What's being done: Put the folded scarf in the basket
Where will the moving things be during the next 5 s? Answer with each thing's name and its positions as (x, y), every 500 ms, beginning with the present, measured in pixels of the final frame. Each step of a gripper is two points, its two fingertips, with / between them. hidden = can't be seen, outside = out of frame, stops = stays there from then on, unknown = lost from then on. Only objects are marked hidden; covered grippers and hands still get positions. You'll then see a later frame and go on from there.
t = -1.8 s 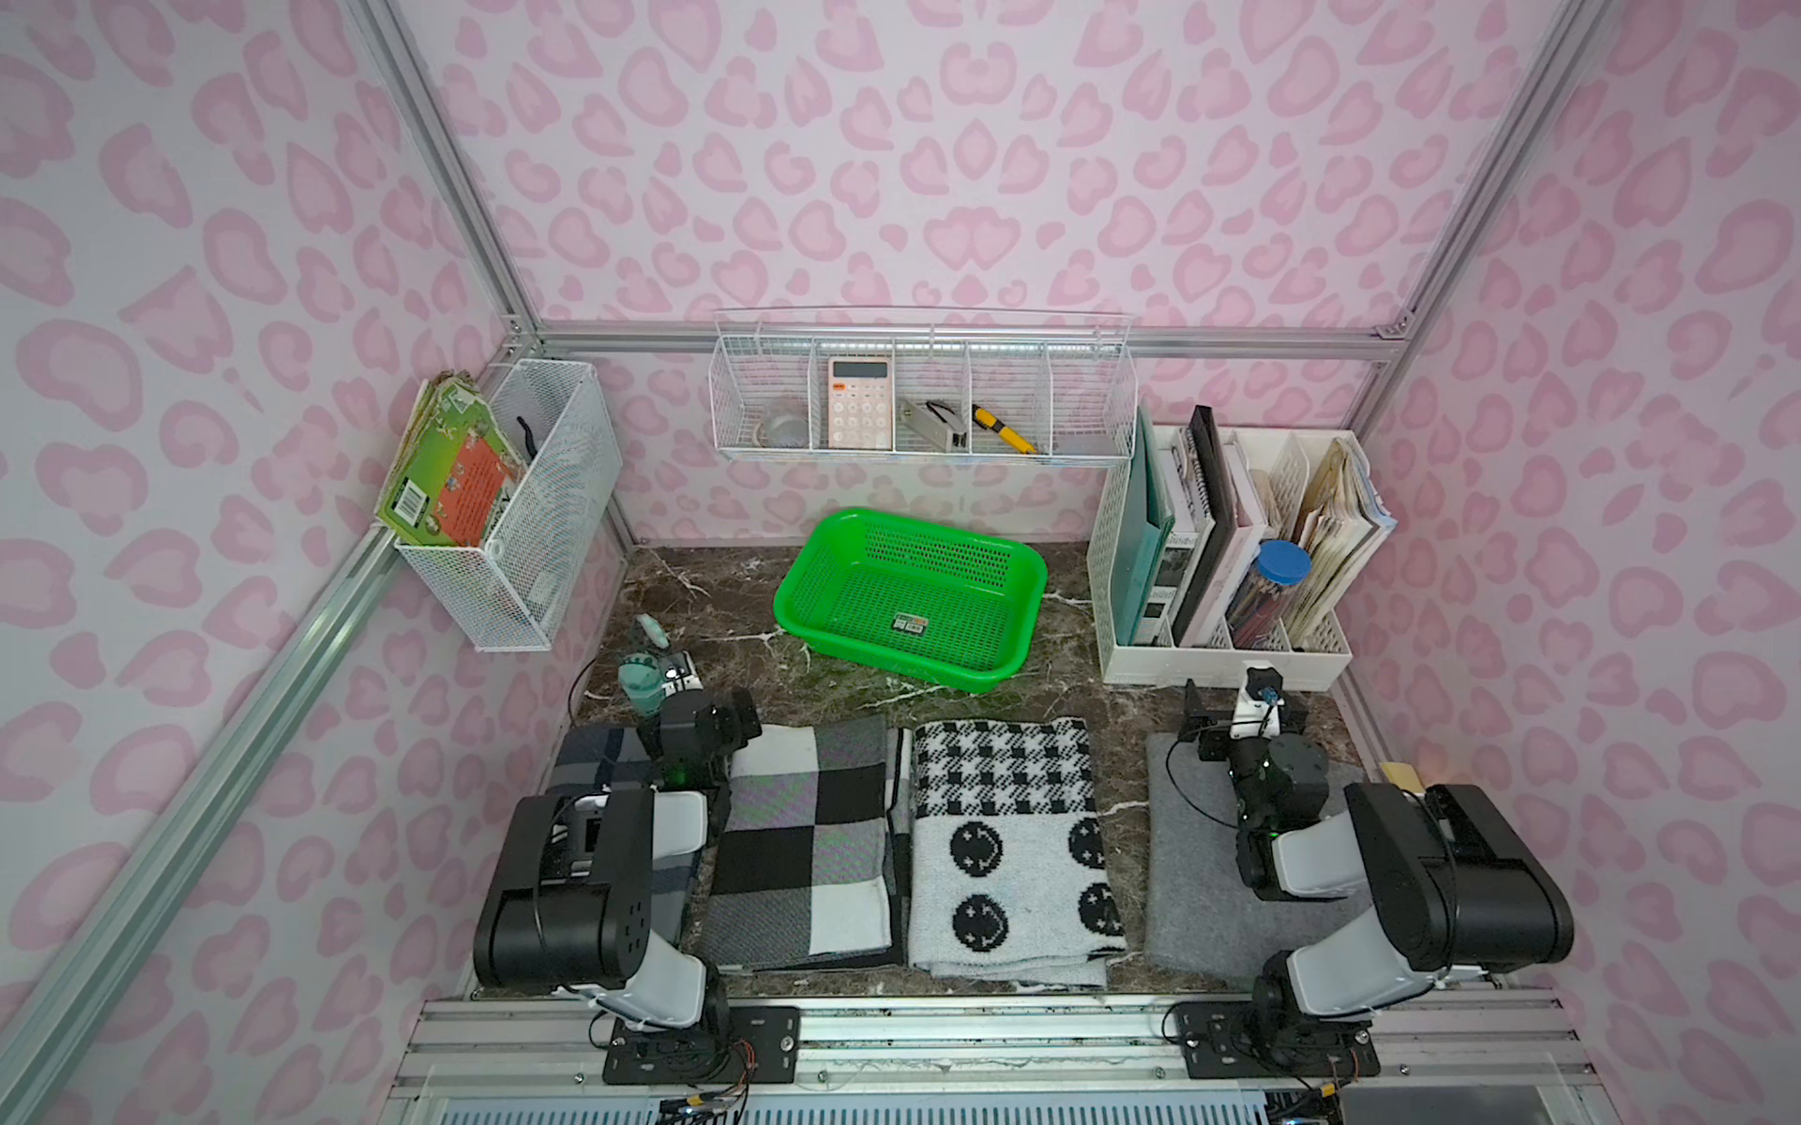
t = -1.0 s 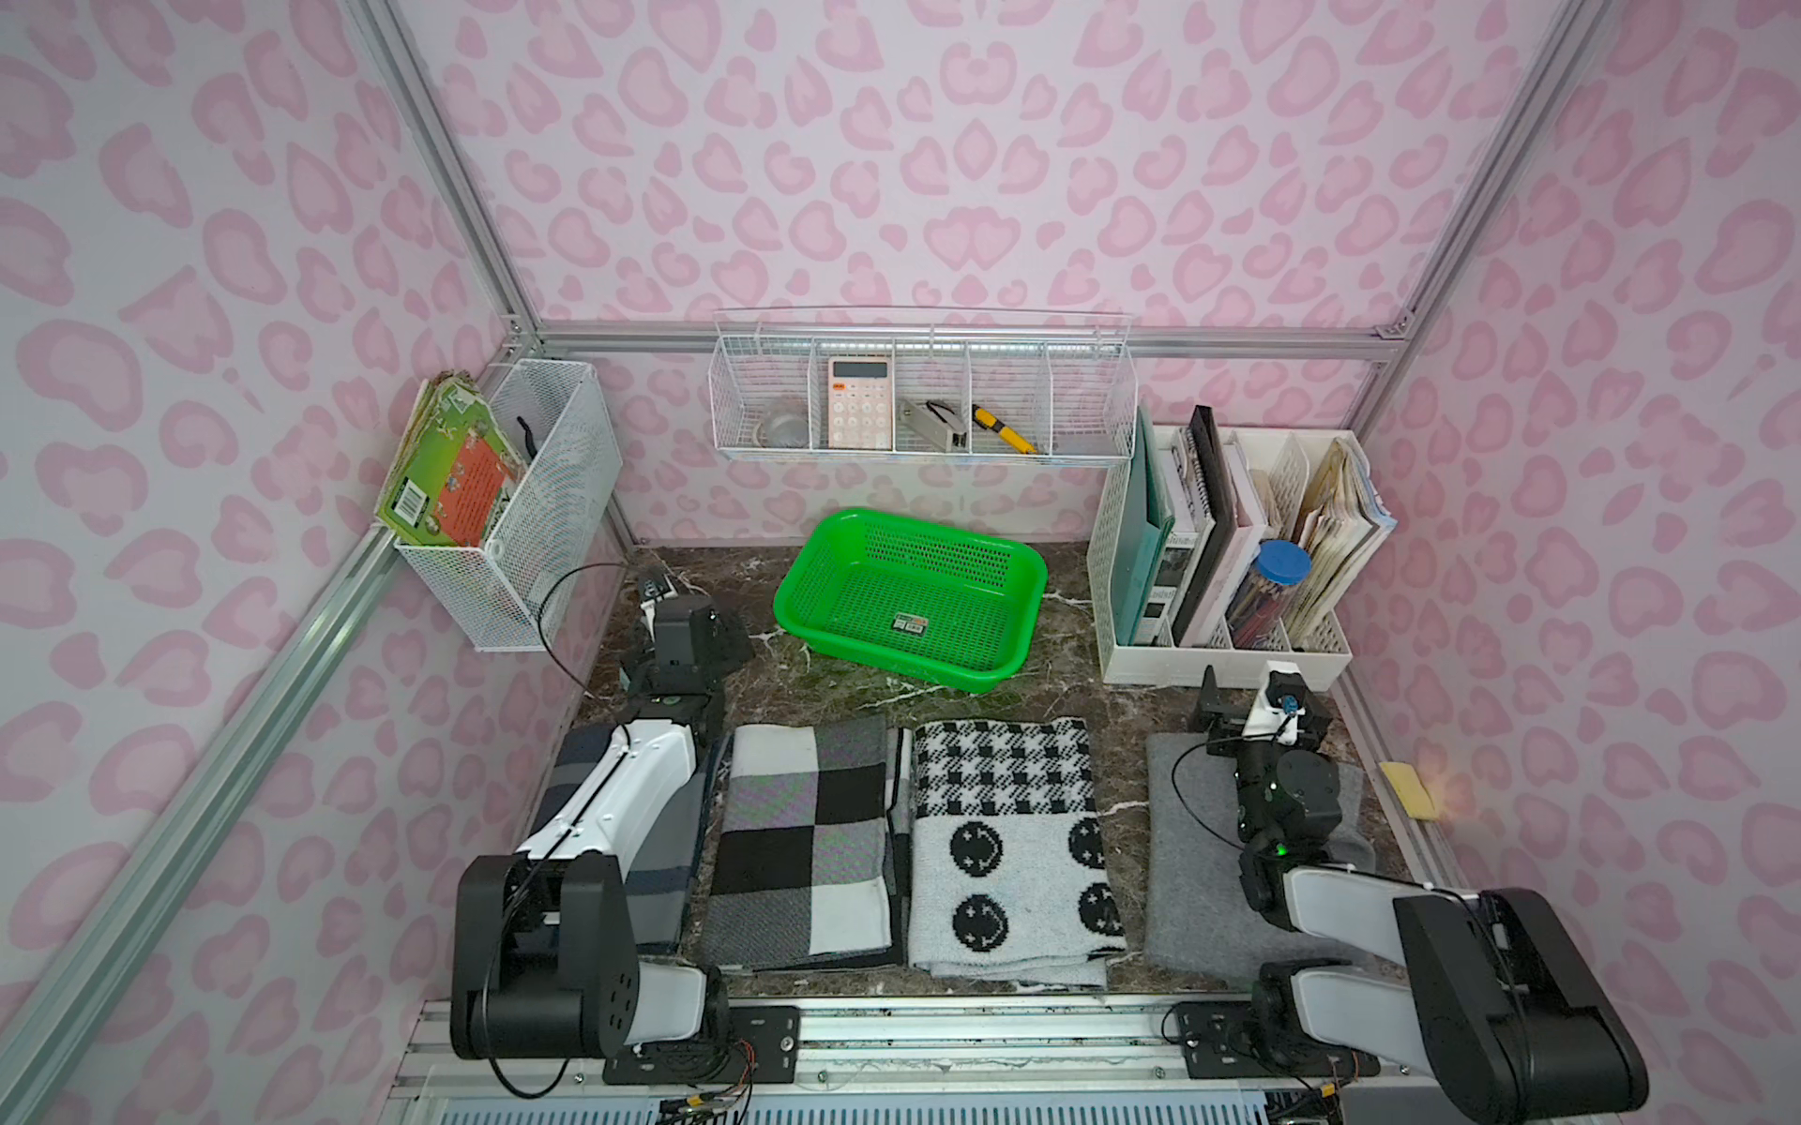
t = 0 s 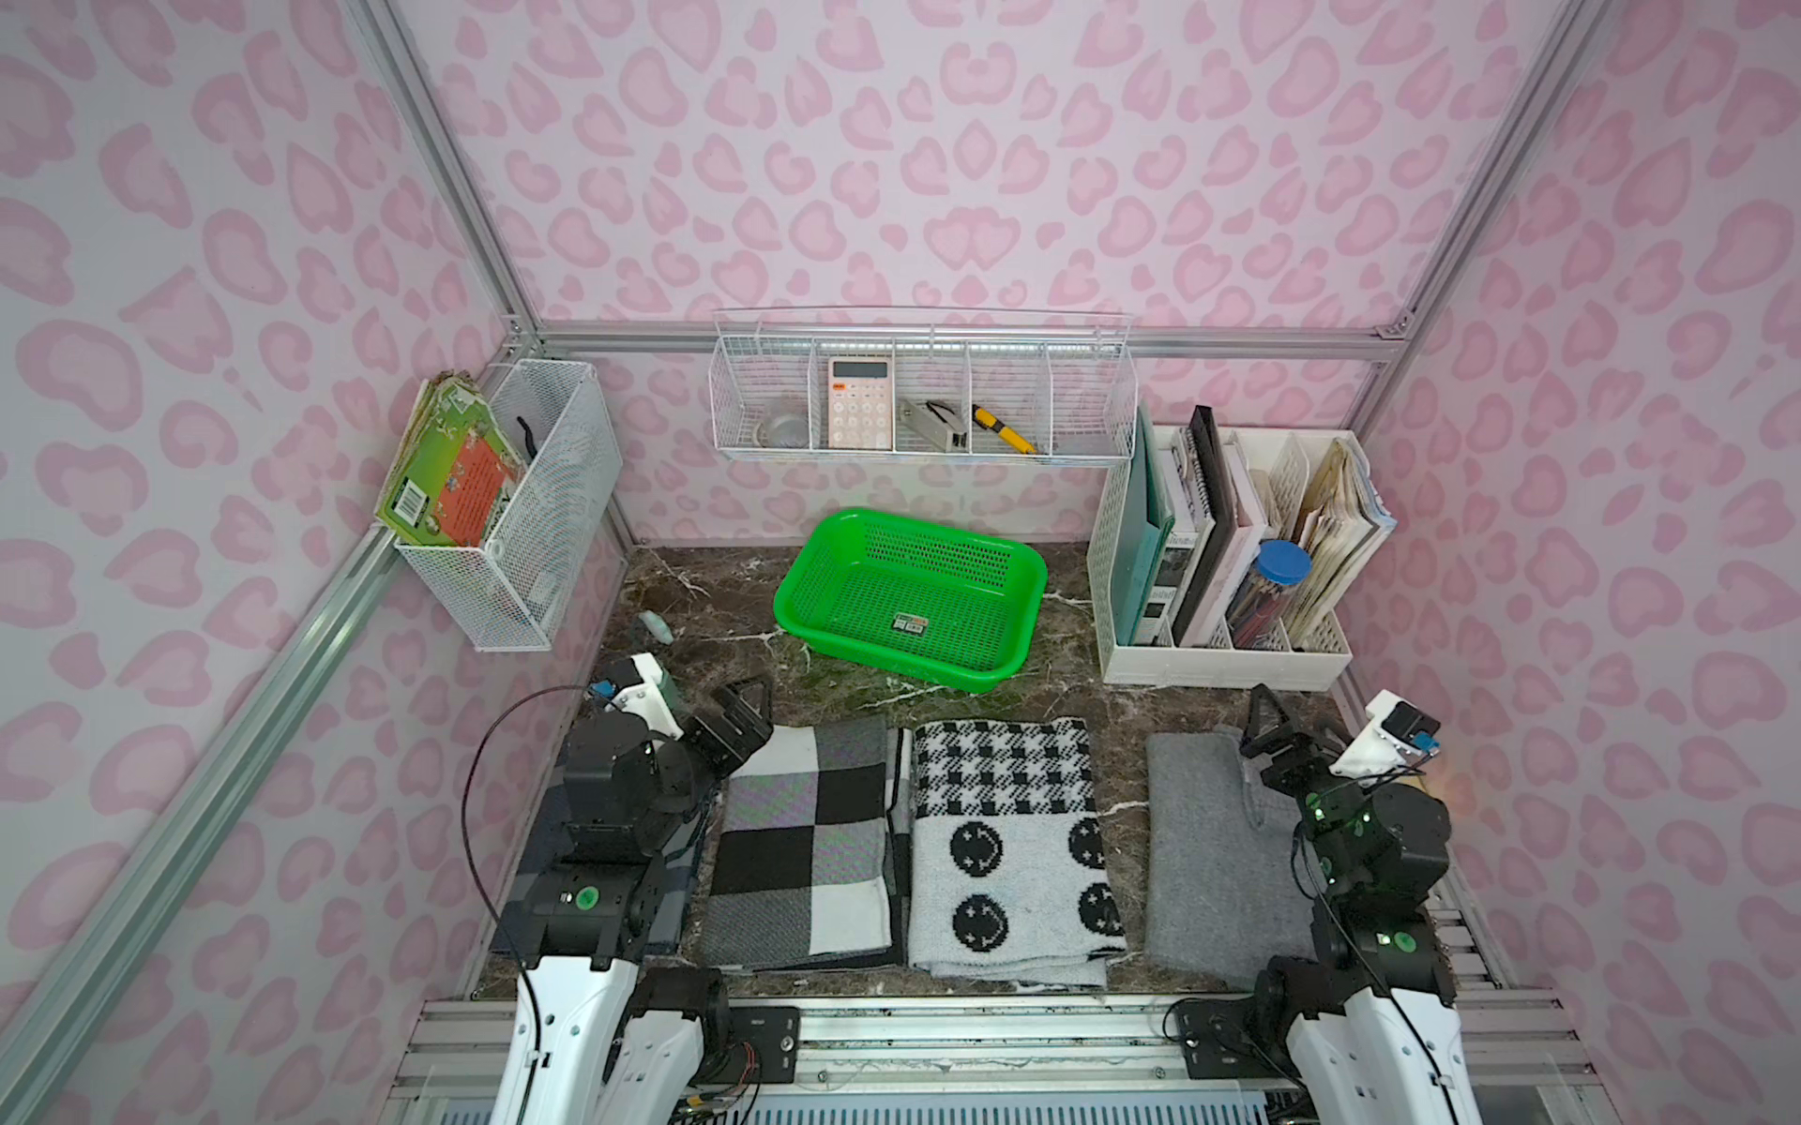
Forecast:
smiley and houndstooth scarf: (1013, 849) (1013, 849) (1013, 849) (1013, 849) (1013, 849) (1027, 852) (1040, 843) stops
robot's left gripper: (722, 717)/(770, 678) (817, 785)/(869, 758) (858, 837)/(914, 820) (900, 863)/(954, 853) (920, 880)/(963, 872) (945, 865)/(966, 861) (950, 811)/(999, 803) (888, 887)/(950, 861) (923, 932)/(975, 904) (954, 943)/(1000, 913) (966, 925)/(1004, 901)
robot's right gripper: (1257, 688)/(1314, 715) (1089, 725)/(1147, 724) (1057, 764)/(1110, 763) (1040, 783)/(1083, 782) (1068, 793)/(1087, 793) (1095, 802)/(1111, 803) (1123, 785)/(1166, 792) (1104, 764)/(1150, 768) (1071, 756)/(1112, 757) (1071, 771)/(1110, 773) (1075, 779)/(1113, 780)

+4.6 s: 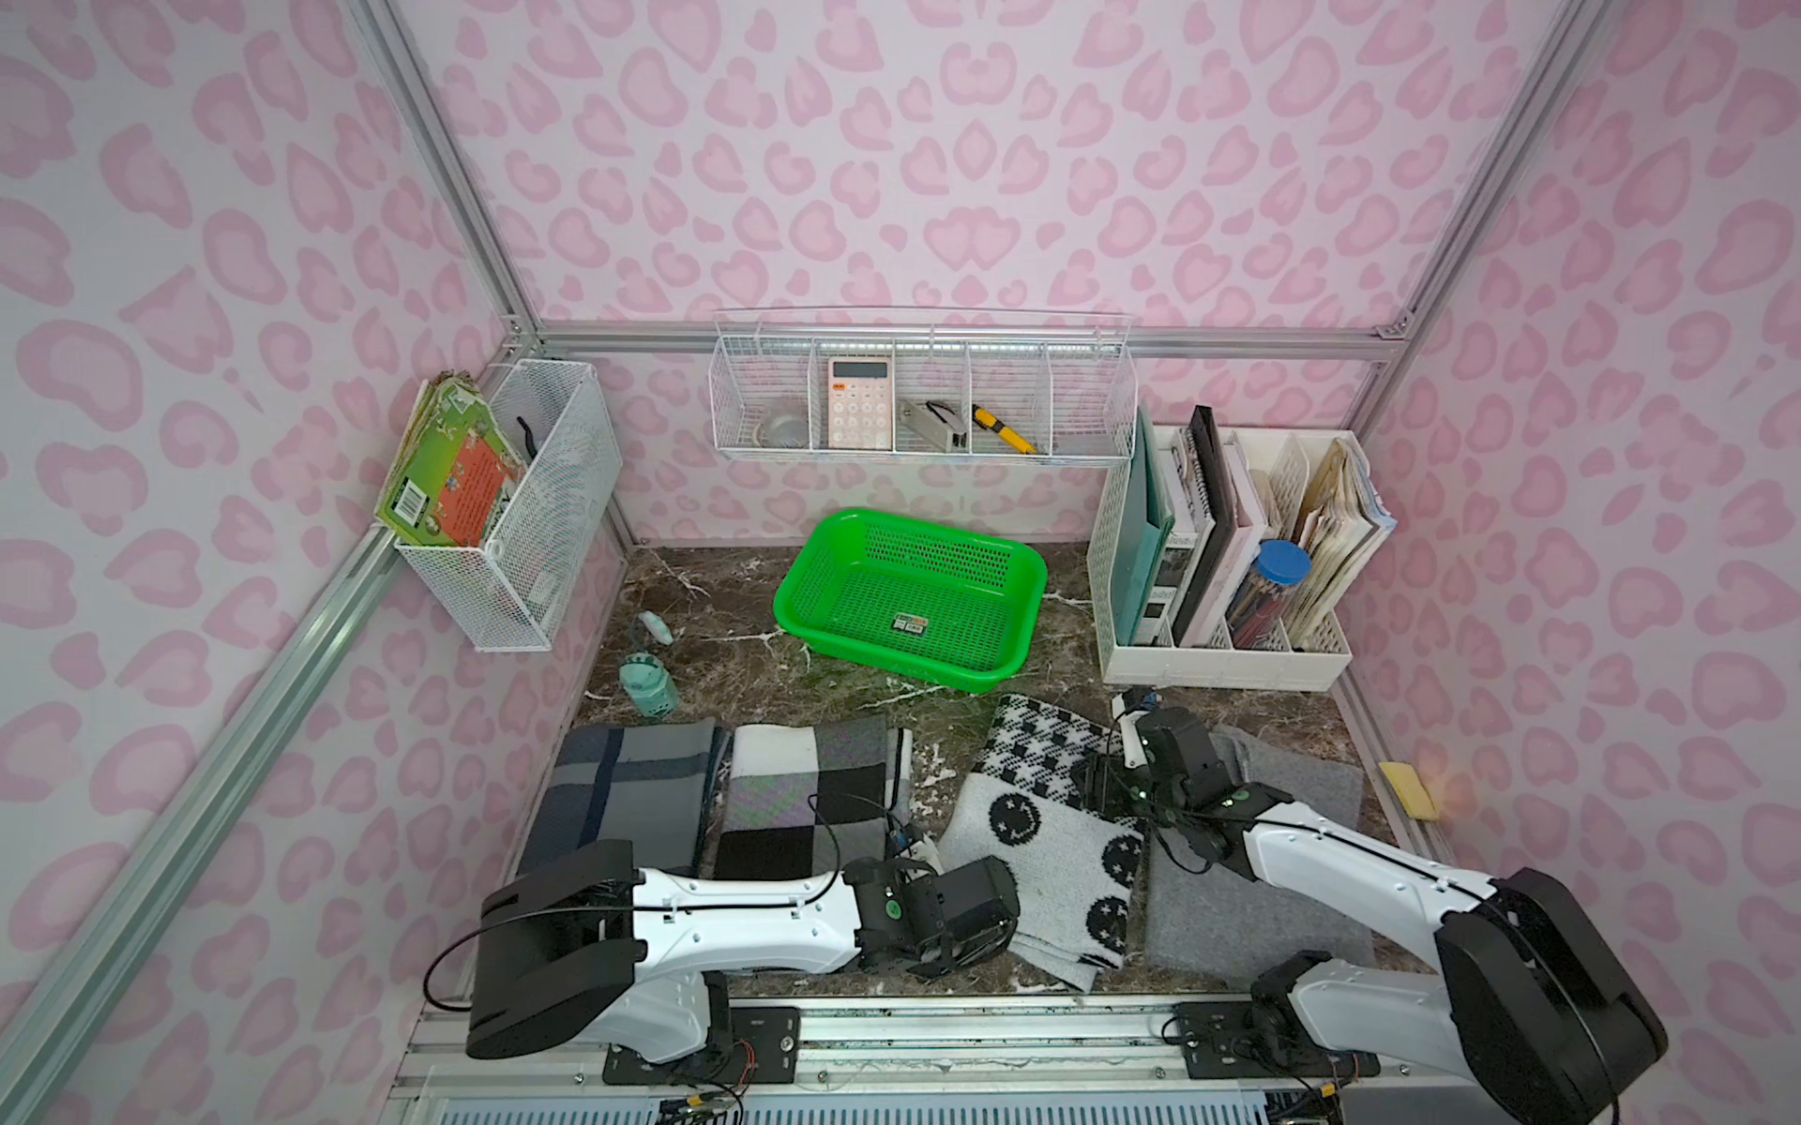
smiley and houndstooth scarf: (1047, 838) (1047, 835) (1030, 824) (1002, 824) (1007, 827) (1005, 827) (1009, 827) (1013, 827) (1017, 827) (1022, 823) (1023, 811)
robot's left gripper: (957, 943)/(1001, 914) (967, 921)/(1003, 898) (961, 855)/(963, 853) (911, 840)/(918, 838) (902, 848)/(910, 846) (898, 852)/(907, 849) (903, 821)/(931, 810) (875, 850)/(922, 829) (894, 858)/(933, 840) (927, 840)/(928, 840) (928, 818)/(933, 816)
robot's right gripper: (1072, 772)/(1110, 773) (1076, 780)/(1113, 782) (1075, 792)/(1111, 795) (1063, 787)/(1105, 788) (1071, 754)/(1114, 756) (1060, 771)/(1079, 771) (1102, 794)/(1112, 795) (1092, 764)/(1136, 770) (1070, 768)/(1112, 771) (1088, 773)/(1090, 773) (1093, 759)/(1096, 759)

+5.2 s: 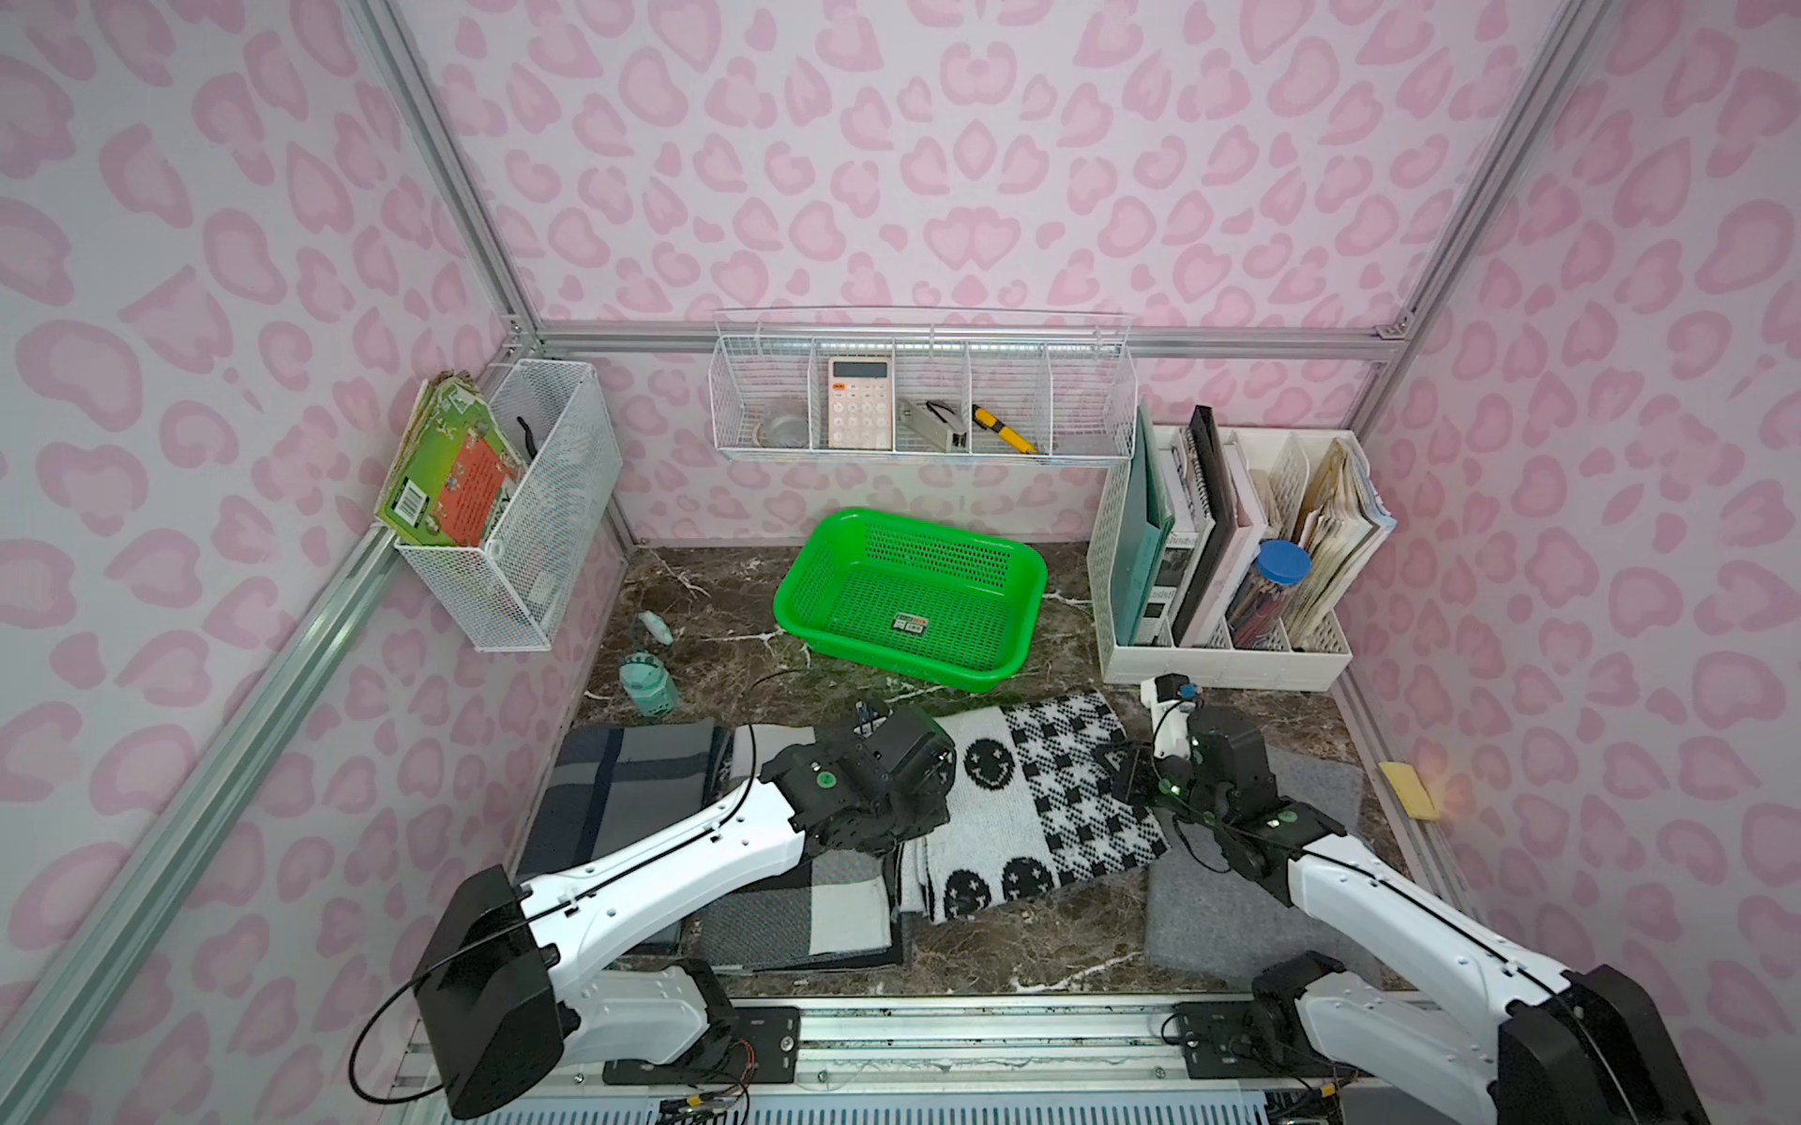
smiley and houndstooth scarf: (1022, 804) (1017, 793) (1014, 778) (998, 757) (970, 725) (953, 682) (935, 639) (923, 603) (913, 580) (906, 596) (917, 616)
robot's left gripper: (923, 809)/(928, 807) (919, 784)/(924, 782) (927, 762)/(932, 761) (920, 734)/(925, 734) (896, 706)/(901, 706) (885, 659)/(890, 659) (872, 601)/(877, 600) (857, 558)/(861, 557) (862, 537)/(866, 537) (853, 557)/(857, 556) (860, 593)/(864, 592)
robot's right gripper: (1097, 750)/(1100, 750) (1091, 741)/(1094, 741) (1091, 730)/(1095, 730) (1071, 712)/(1074, 712) (1049, 688)/(1052, 688) (1026, 653)/(1030, 654) (1006, 618)/(1010, 618) (1004, 574)/(1008, 575) (992, 569)/(996, 570) (980, 599)/(983, 599) (1005, 621)/(1008, 621)

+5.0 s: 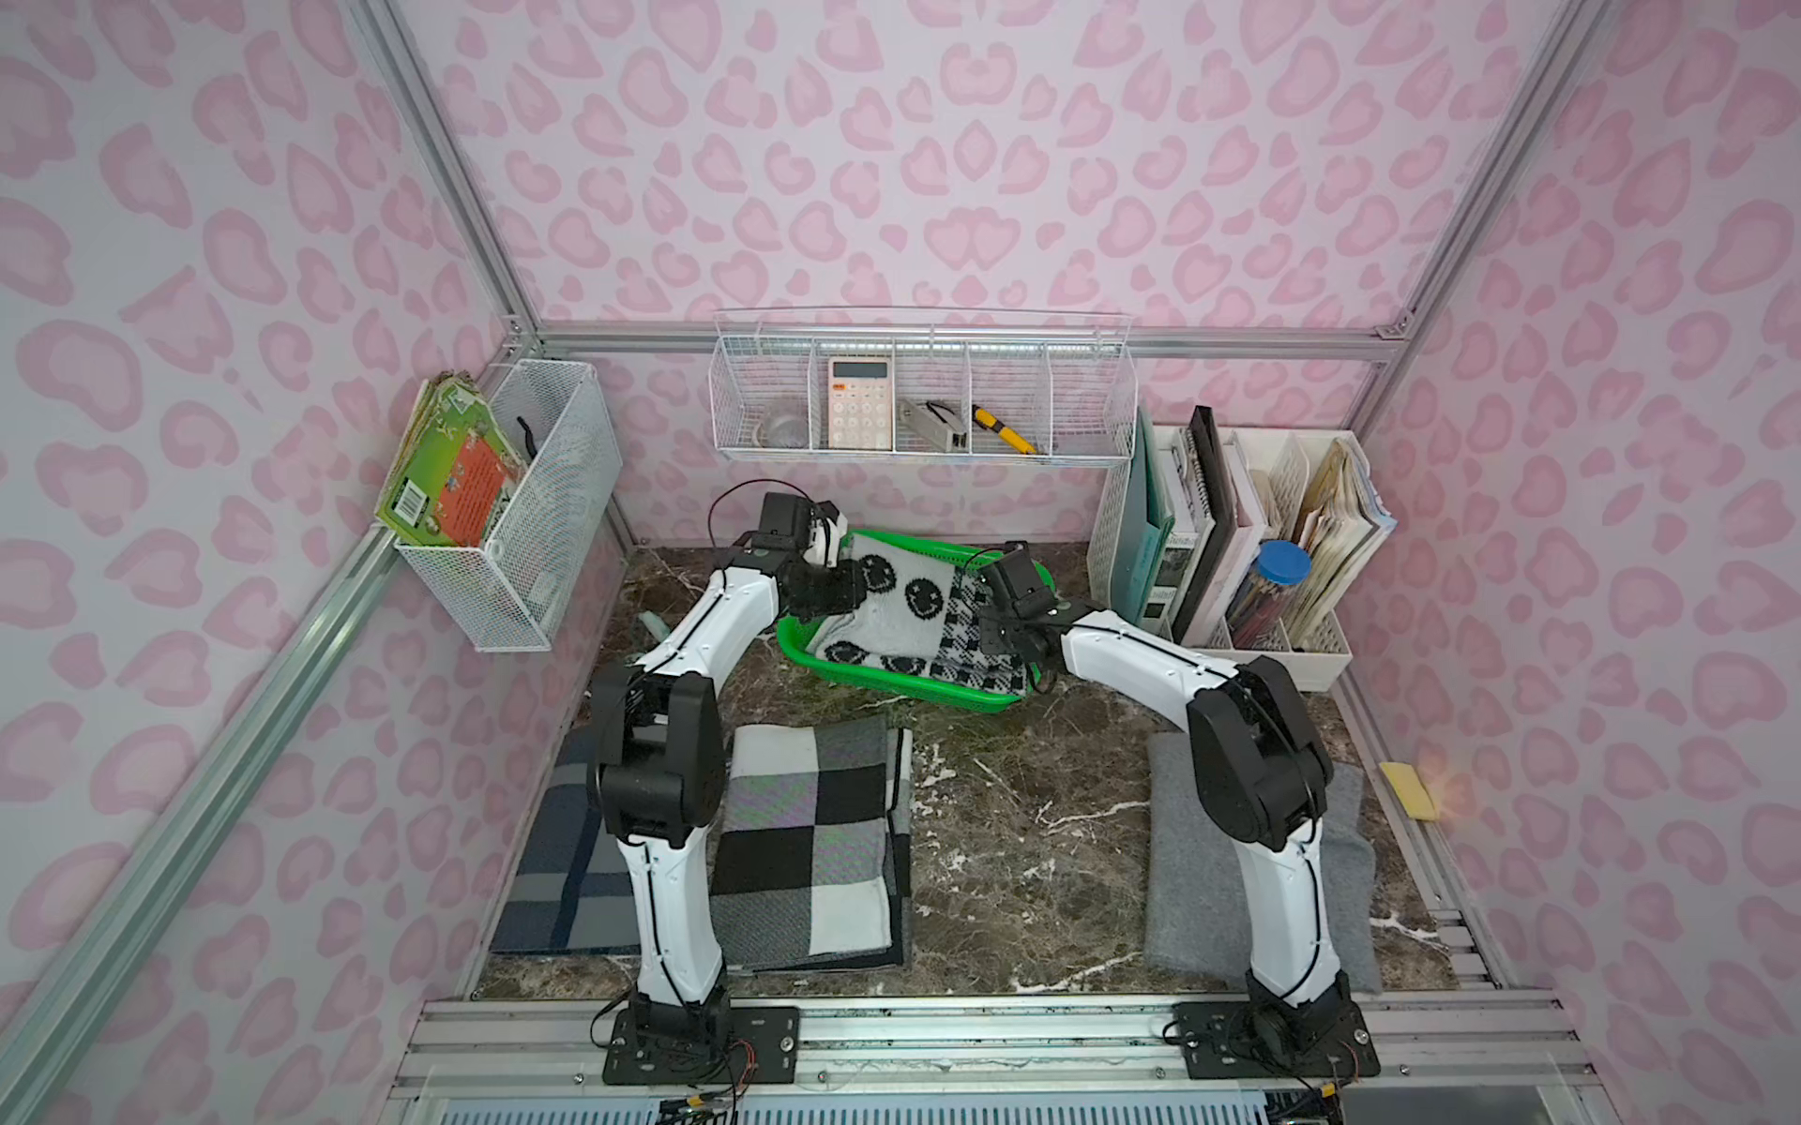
black, grey and white checked scarf: (808, 844) (808, 844) (808, 844) (808, 844) (808, 844) (808, 844) (814, 845) (829, 848) (844, 851) (912, 862) (954, 869)
robot's left gripper: (860, 593)/(864, 592) (865, 604)/(869, 603) (864, 610)/(868, 609) (857, 621)/(861, 620) (849, 591)/(875, 579) (828, 649)/(857, 635) (780, 763)/(820, 734) (764, 817)/(813, 775) (753, 861)/(801, 816) (790, 867)/(835, 831) (820, 885)/(871, 859)
robot's right gripper: (1005, 621)/(1008, 621) (1026, 613)/(1029, 613) (1022, 617)/(1025, 616) (1021, 619)/(1025, 619) (1001, 601)/(1029, 599) (1012, 656)/(1049, 654) (937, 794)/(986, 785) (882, 810)/(928, 801) (882, 821)/(884, 821) (1018, 853)/(1042, 853) (1047, 781)/(1094, 789)

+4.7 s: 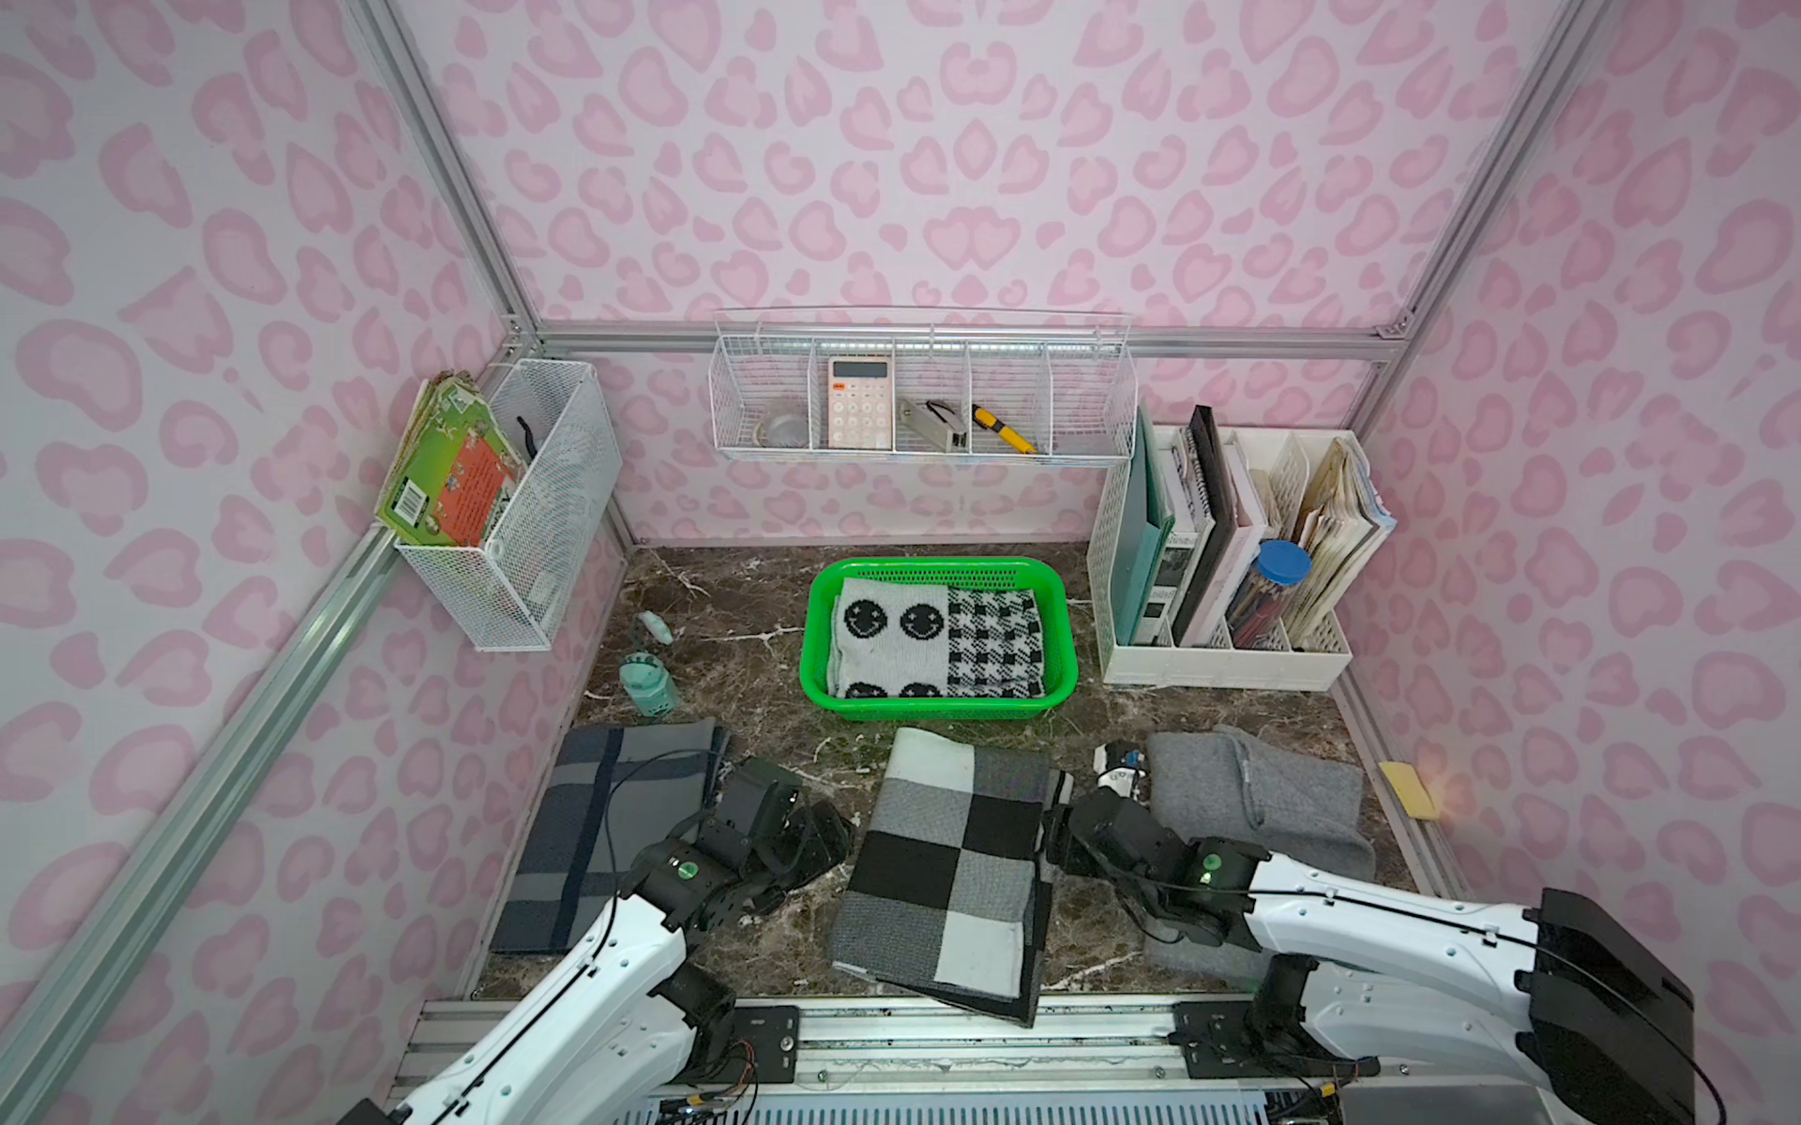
robot's left gripper: (804, 865)/(853, 831) (823, 904)/(874, 880) (827, 934)/(848, 922) (859, 875)/(863, 873) (872, 810)/(878, 808) (817, 808)/(865, 784) (802, 866)/(850, 834) (804, 904)/(850, 868) (814, 912)/(857, 874) (815, 924)/(851, 889) (852, 889)/(878, 865)
robot's right gripper: (1044, 817)/(1092, 824) (1031, 775)/(1077, 781) (1044, 796)/(1063, 798) (1080, 823)/(1083, 824) (1084, 840)/(1097, 843) (1077, 802)/(1124, 806) (1065, 783)/(1113, 782) (1048, 778)/(1091, 775) (1044, 779)/(1086, 777) (1046, 786)/(1084, 784) (1053, 809)/(1081, 807)

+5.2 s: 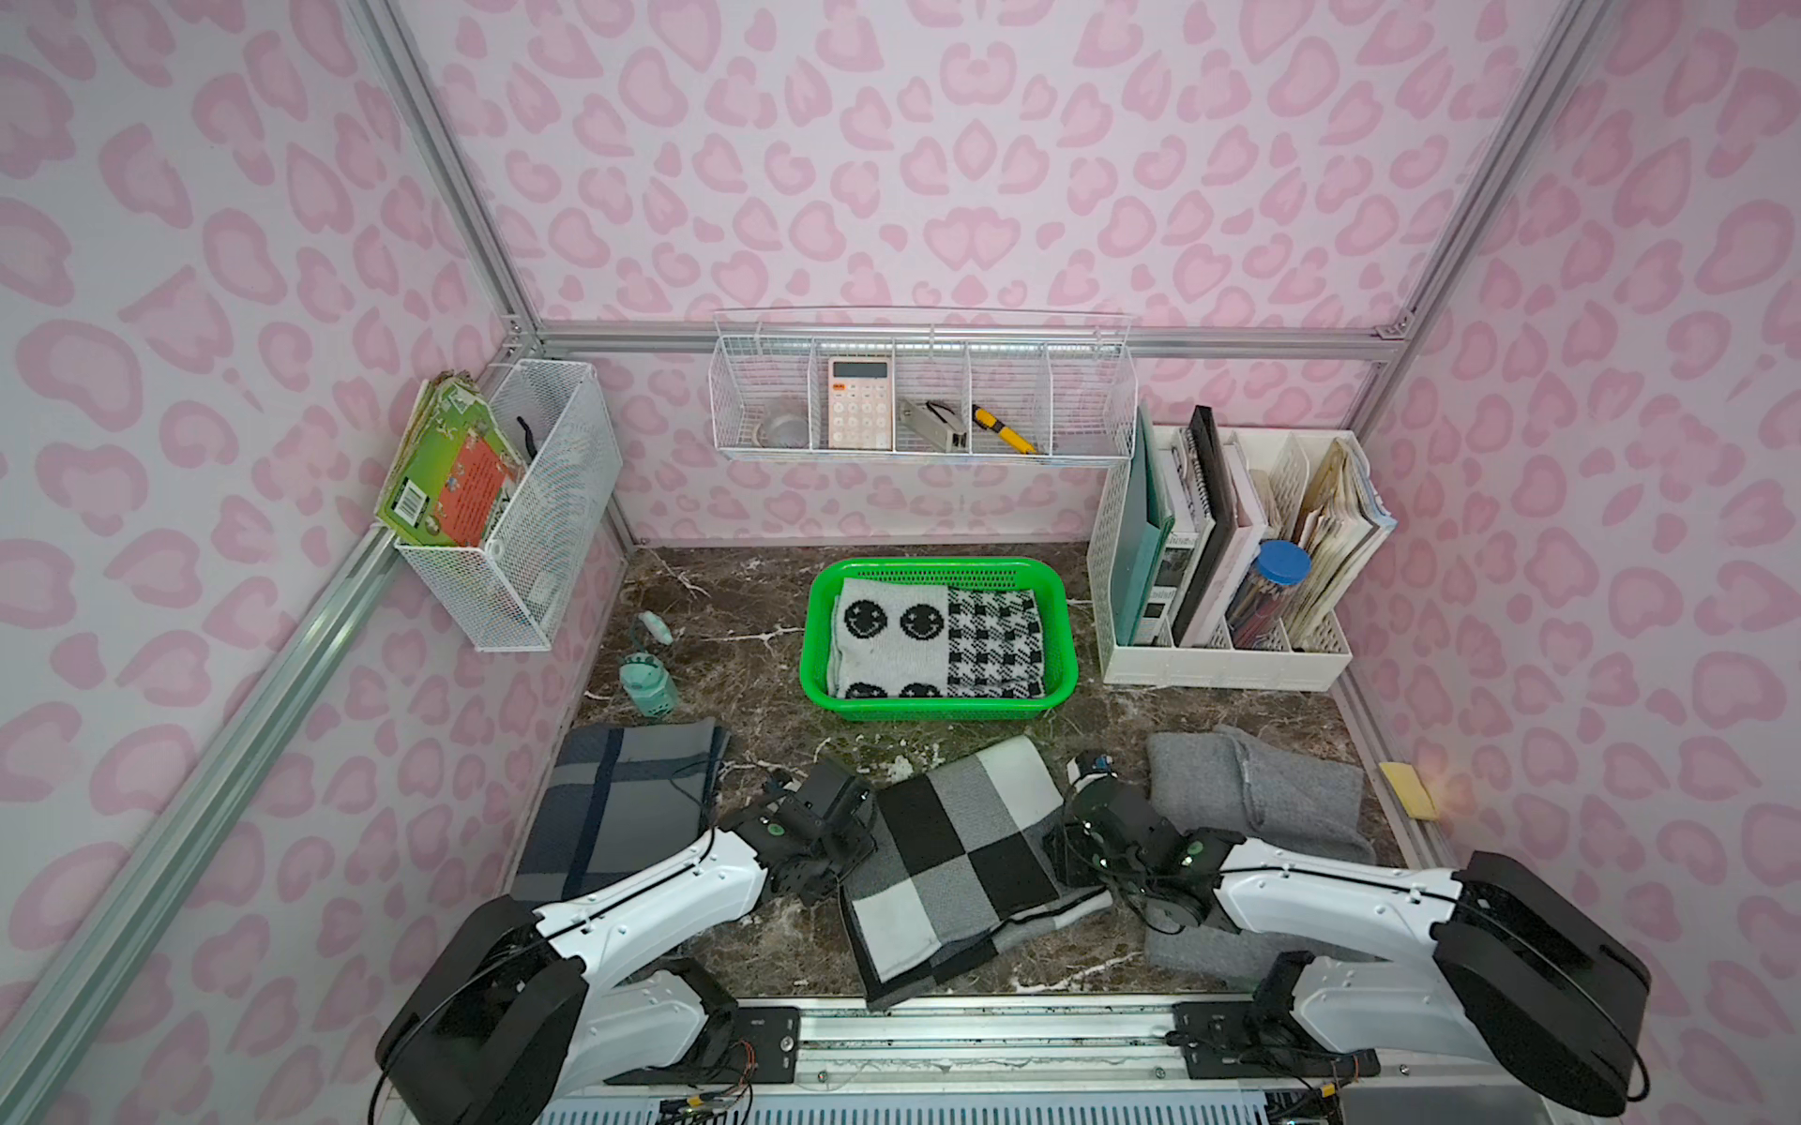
black, grey and white checked scarf: (960, 866) (957, 866) (957, 866) (957, 865) (957, 863) (953, 853) (954, 834) (959, 809) (966, 770) (970, 722) (962, 683)
robot's left gripper: (840, 865)/(866, 841) (825, 838)/(858, 808) (811, 888)/(846, 854) (824, 889)/(855, 861) (851, 855)/(853, 853) (849, 831)/(854, 827) (844, 824)/(849, 821) (858, 787)/(862, 785) (870, 749)/(875, 747) (867, 703)/(872, 701) (860, 652)/(865, 650)
robot's right gripper: (1044, 844)/(1075, 841) (1070, 798)/(1116, 805) (1039, 784)/(1077, 787) (1015, 788)/(1049, 788) (1022, 792)/(1024, 792) (1024, 787)/(1027, 787) (1027, 777)/(1032, 777) (1033, 750)/(1037, 750) (1043, 712)/(1047, 712) (1054, 664)/(1059, 664) (1046, 619)/(1050, 619)

